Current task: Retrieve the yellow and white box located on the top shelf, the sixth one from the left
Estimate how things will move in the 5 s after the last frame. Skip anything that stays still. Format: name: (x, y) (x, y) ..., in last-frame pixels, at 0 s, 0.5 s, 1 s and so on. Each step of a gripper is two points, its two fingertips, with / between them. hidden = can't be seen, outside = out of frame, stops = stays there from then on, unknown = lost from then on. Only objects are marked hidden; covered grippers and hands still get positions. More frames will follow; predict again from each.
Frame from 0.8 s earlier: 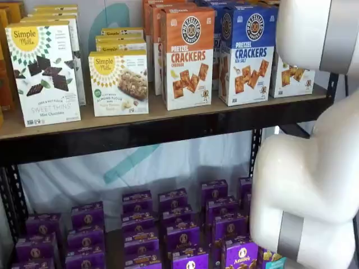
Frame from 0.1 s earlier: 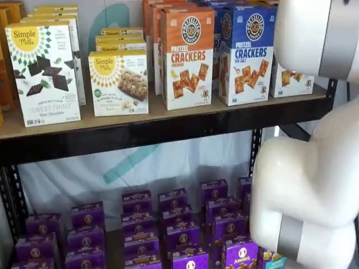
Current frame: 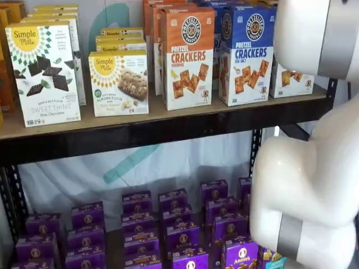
robot gripper: (315, 30)/(298, 17) (309, 27)/(293, 15) stops

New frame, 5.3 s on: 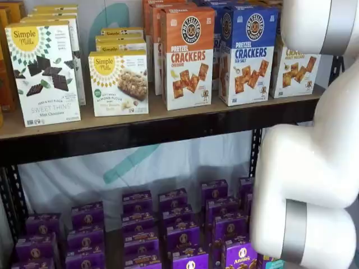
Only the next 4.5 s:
yellow and white pretzel cracker box: (295, 50) (295, 50) (296, 50) (297, 51) (299, 52) (301, 53) (306, 56) (307, 68) (298, 81) (285, 93)
robot gripper: (307, 25)/(296, 16) (308, 25)/(297, 16) (309, 25)/(297, 16) (309, 26)/(298, 17) (311, 27)/(300, 18) (314, 28)/(302, 19) (320, 32)/(307, 22) (321, 43)/(307, 32) (310, 55)/(296, 43) (296, 67)/(282, 54)

